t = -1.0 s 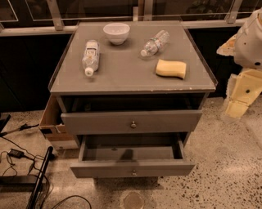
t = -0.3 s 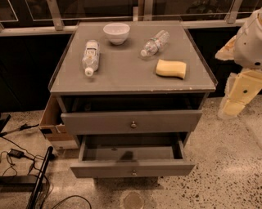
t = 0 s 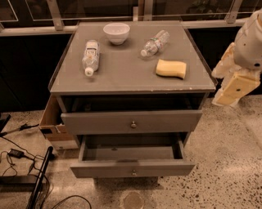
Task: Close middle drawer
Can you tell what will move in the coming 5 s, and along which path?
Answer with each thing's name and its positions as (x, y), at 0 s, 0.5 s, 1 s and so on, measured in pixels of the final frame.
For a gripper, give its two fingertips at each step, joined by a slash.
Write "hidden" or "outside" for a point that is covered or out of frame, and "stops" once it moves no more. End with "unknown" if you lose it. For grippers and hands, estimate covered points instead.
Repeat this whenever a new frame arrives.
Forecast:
robot gripper: (212, 75)/(219, 104) (204, 107)/(207, 119) (185, 148)/(187, 153) (179, 165)/(181, 171) (180, 172)/(181, 177) (178, 177)/(179, 182) (176, 182)/(177, 187) (173, 187)/(174, 191) (171, 191)/(172, 196) (164, 185)/(164, 189) (159, 180)/(160, 184)

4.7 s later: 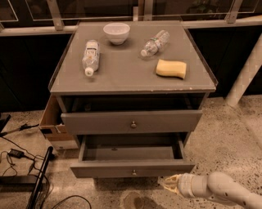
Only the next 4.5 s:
grey drawer with metal knob: (133, 157) (133, 157) (133, 156) (133, 156) (133, 155) (133, 152) (132, 149) (132, 145) stops
robot gripper: (159, 180)/(160, 184) (159, 180)/(160, 184) (159, 177)/(159, 181) (158, 173)/(158, 176) (158, 168)/(157, 171) (156, 164)/(155, 167) (154, 159)/(154, 162) (151, 154)/(150, 157) (150, 155)/(149, 158) (149, 157)/(149, 160)

